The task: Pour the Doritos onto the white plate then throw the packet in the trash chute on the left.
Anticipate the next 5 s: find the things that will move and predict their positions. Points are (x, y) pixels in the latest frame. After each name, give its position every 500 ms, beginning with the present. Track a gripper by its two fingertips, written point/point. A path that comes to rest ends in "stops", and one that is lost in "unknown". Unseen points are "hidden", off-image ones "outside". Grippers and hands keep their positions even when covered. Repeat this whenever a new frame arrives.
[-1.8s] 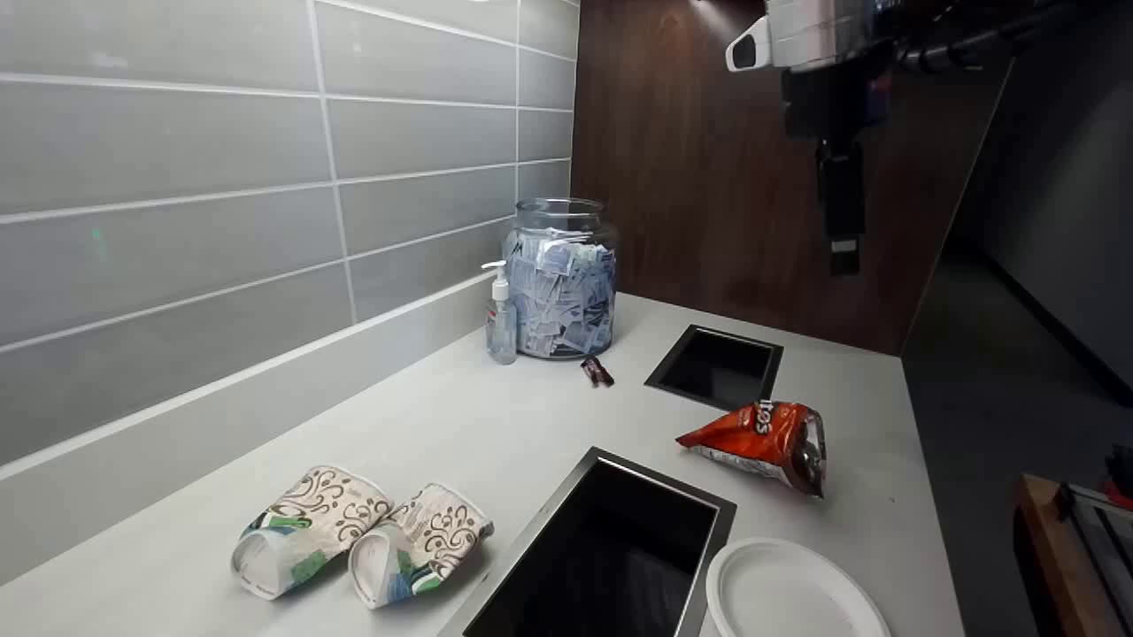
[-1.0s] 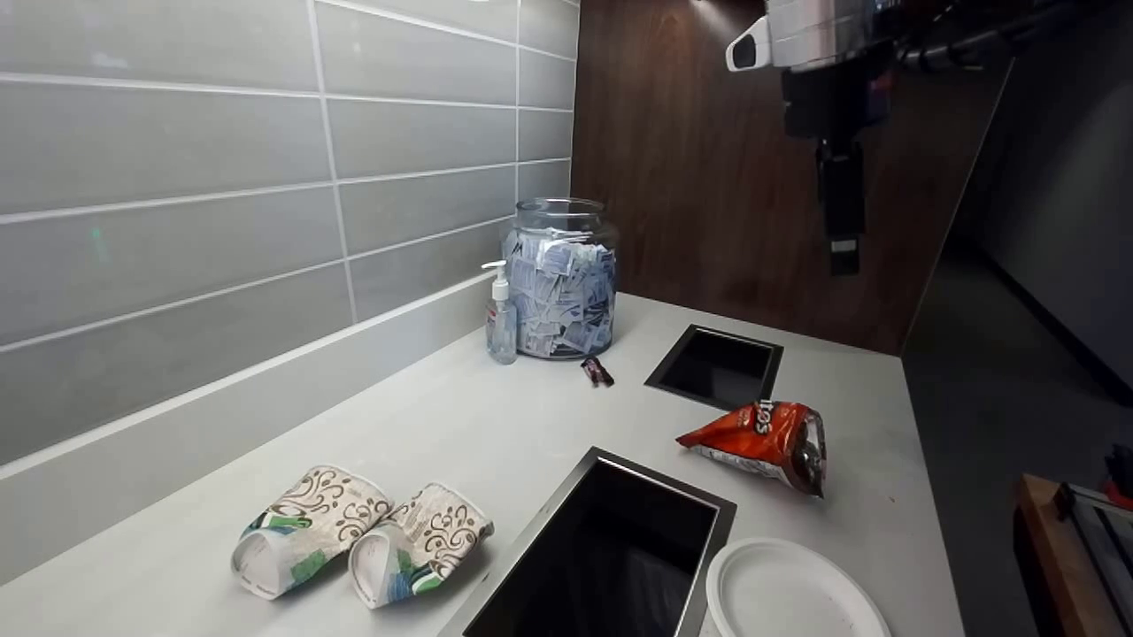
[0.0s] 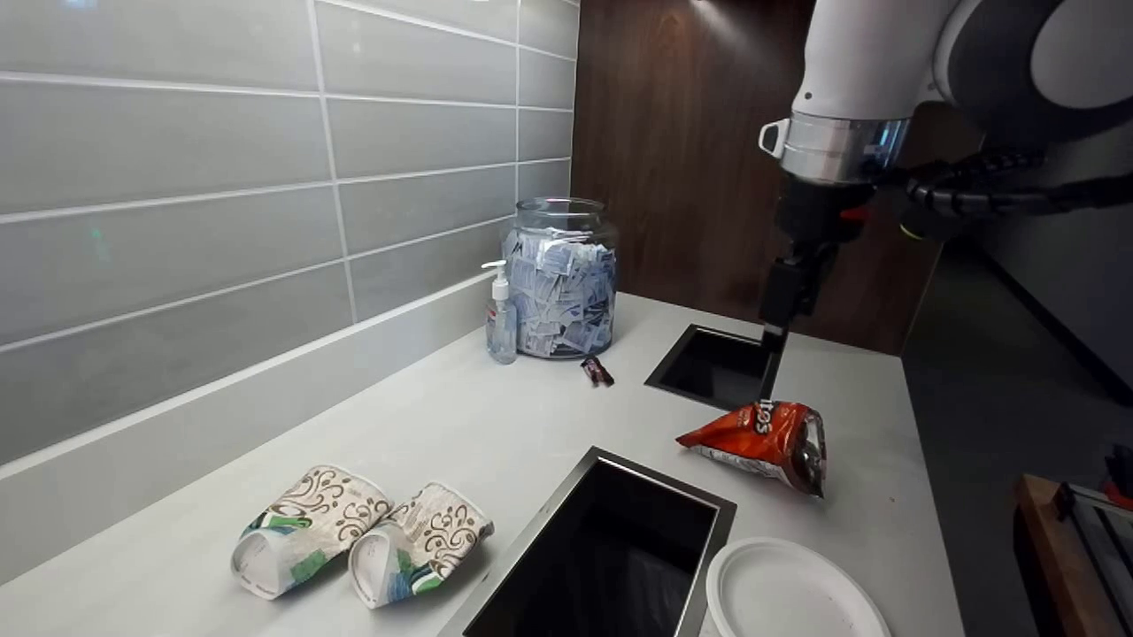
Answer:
gripper: (798, 314)/(771, 349) (802, 329)/(775, 363) (800, 351)/(766, 383) (775, 376)/(738, 404) (756, 396)/(721, 421) (740, 414)/(725, 424) (727, 420)/(727, 420) (712, 407)/(712, 407) (717, 410)/(717, 410) (724, 412)/(724, 412) (725, 438)/(725, 438)

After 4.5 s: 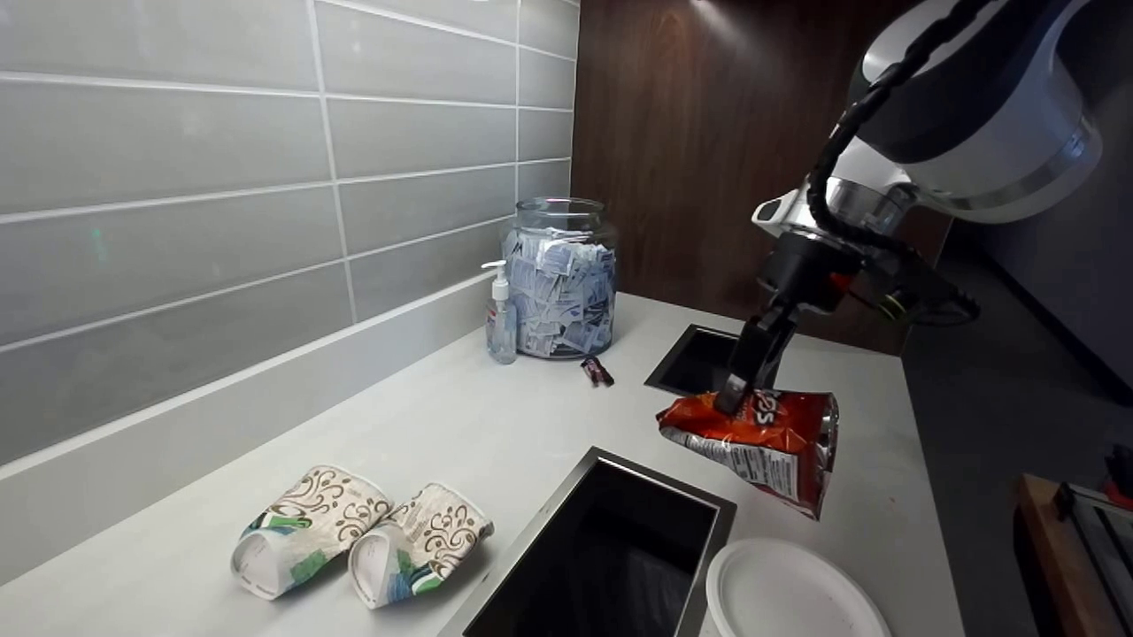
red Doritos packet: (761, 444) (769, 462) (776, 481) (783, 495) (789, 494) (794, 492) (798, 480) (822, 485) (830, 488) (831, 485) (837, 474)
gripper: (724, 413)/(724, 413) (727, 440)/(727, 440) (734, 445)/(734, 445) (746, 458)/(747, 459) (748, 461)/(749, 461) (767, 458)/(768, 458) (796, 438)/(797, 439) (832, 445)/(833, 445) (837, 450)/(838, 450) (838, 449)/(839, 450) (863, 427)/(864, 427)

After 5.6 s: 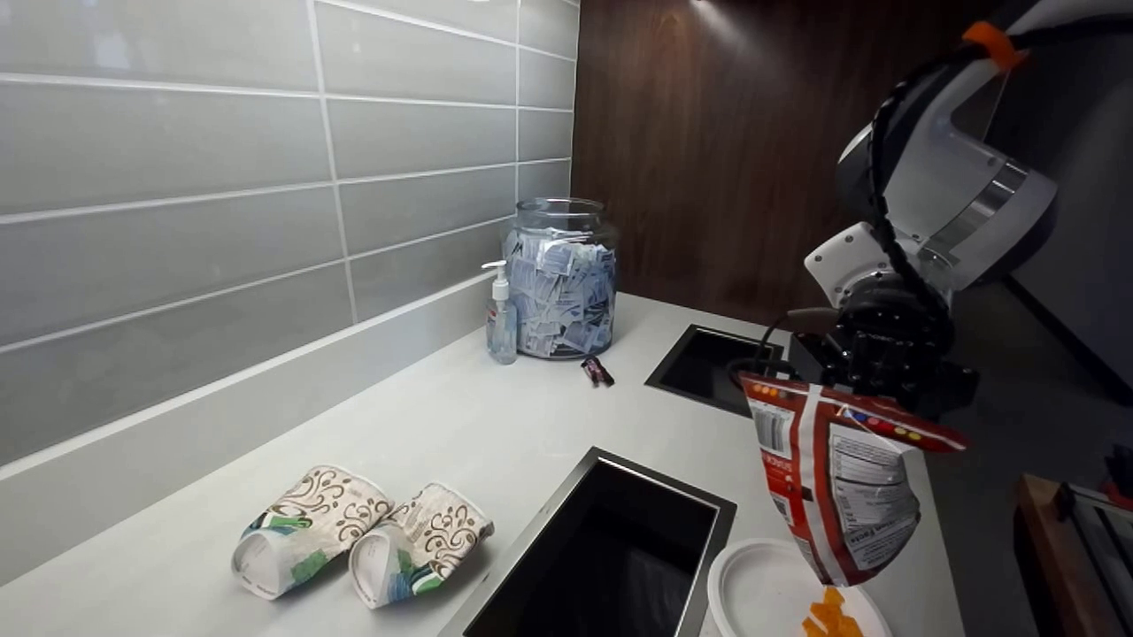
red Doritos packet: (841, 474) (824, 486) (832, 488) (842, 490) (843, 490) (801, 493) (783, 487) (778, 468) (772, 456) (721, 467) (660, 477)
gripper: (860, 437)/(862, 437) (840, 457)/(841, 457) (862, 454)/(863, 455) (863, 456)/(865, 456) (863, 456)/(864, 457) (810, 459)/(811, 460) (760, 468)/(761, 468) (749, 457)/(750, 457) (748, 444)/(749, 444) (694, 454)/(695, 455) (638, 467)/(638, 468)

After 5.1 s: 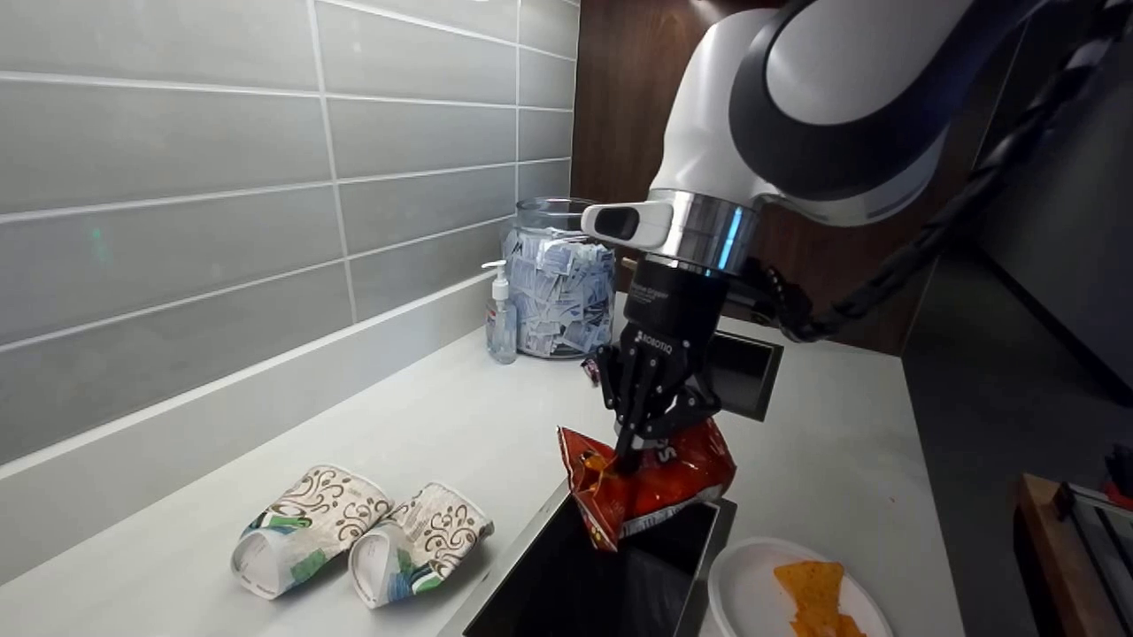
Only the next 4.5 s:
red Doritos packet: (644, 480) (616, 483) (609, 485) (607, 488) hidden hidden hidden hidden hidden hidden
gripper: (625, 470)/(625, 470) (596, 475)/(597, 476) (591, 477)/(591, 477) (580, 469)/(602, 487) (564, 447)/(623, 492) (561, 440)/(624, 490) (557, 396)/(587, 454) (632, 359)/(650, 417) (695, 360)/(720, 424) (718, 352)/(738, 409)

